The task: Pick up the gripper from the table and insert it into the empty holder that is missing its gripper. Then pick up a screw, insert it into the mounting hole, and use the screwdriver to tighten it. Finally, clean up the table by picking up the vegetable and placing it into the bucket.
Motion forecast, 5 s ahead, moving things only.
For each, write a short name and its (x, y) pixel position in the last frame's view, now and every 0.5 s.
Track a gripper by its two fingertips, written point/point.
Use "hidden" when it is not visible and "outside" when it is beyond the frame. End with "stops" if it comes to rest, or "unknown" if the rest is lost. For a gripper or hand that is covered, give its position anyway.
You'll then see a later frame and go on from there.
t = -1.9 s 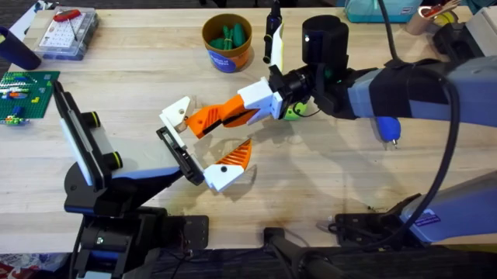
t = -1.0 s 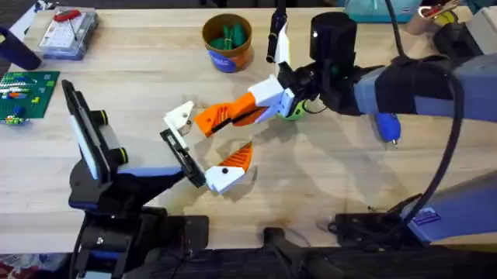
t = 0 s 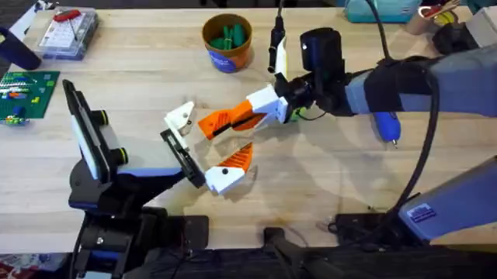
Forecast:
orange ribbed gripper finger: (217, 122) (217, 123) (214, 121) (211, 122) (210, 122) (209, 120) (209, 119) (207, 115) (201, 117) (197, 117) (196, 116)
left gripper: (194, 102)/(252, 142) (194, 102)/(252, 142) (194, 102)/(252, 142) (194, 102)/(252, 142) (194, 102)/(252, 142) (194, 102)/(252, 142) (194, 102)/(252, 142) (194, 102)/(252, 142) (193, 102)/(251, 140) (197, 102)/(251, 139) (209, 104)/(250, 138)
right gripper: (230, 119)/(232, 127) (230, 119)/(233, 128) (228, 115)/(231, 125) (224, 117)/(228, 126) (224, 117)/(228, 126) (222, 115)/(226, 124) (222, 115)/(226, 124) (220, 111)/(224, 121) (211, 113)/(215, 122) (205, 113)/(209, 122) (203, 110)/(207, 120)

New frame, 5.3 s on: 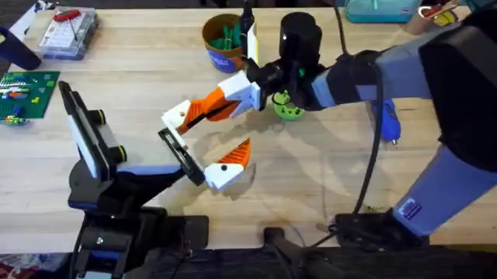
right gripper: (202, 109)/(207, 119) (201, 107)/(205, 117) (199, 107)/(204, 118) (199, 108)/(203, 118) (195, 102)/(204, 121) (191, 97)/(205, 123) (193, 96)/(207, 123) (203, 96)/(213, 121) (208, 98)/(215, 120) (206, 104)/(212, 118) (205, 108)/(210, 118)

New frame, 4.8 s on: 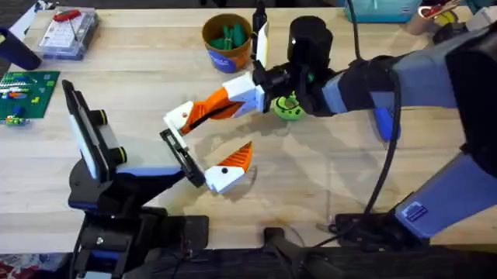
orange ribbed gripper finger: (200, 115) (199, 116) (199, 117) (197, 117) (196, 116) (197, 117) (199, 118) (204, 120) (205, 121) (212, 126) (216, 128)
left gripper: (223, 106)/(252, 141) (222, 107)/(252, 141) (222, 108)/(252, 140) (220, 107)/(250, 139) (219, 107)/(249, 137) (221, 109)/(250, 139) (222, 109)/(251, 141) (228, 114)/(255, 150) (230, 114)/(255, 152) (237, 121)/(259, 163) (242, 126)/(261, 171)
right gripper: (205, 108)/(210, 117) (205, 109)/(210, 119) (206, 111)/(210, 121) (204, 110)/(208, 120) (203, 110)/(208, 120) (205, 111)/(210, 121) (206, 111)/(210, 122) (210, 113)/(214, 124) (211, 114)/(215, 125) (205, 114)/(215, 133) (208, 102)/(223, 128)

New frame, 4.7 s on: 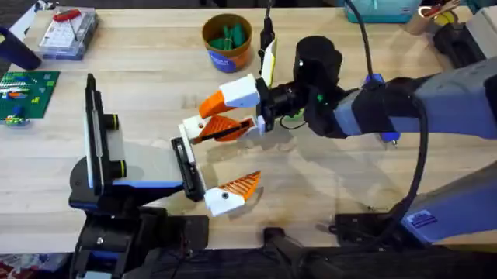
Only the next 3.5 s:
right gripper: (200, 114)/(214, 139) (214, 94)/(229, 121) (227, 73)/(244, 102) (258, 47)/(283, 69) (300, 47)/(333, 50) (309, 94)/(330, 88) (302, 117)/(317, 108) (298, 124)/(313, 114)

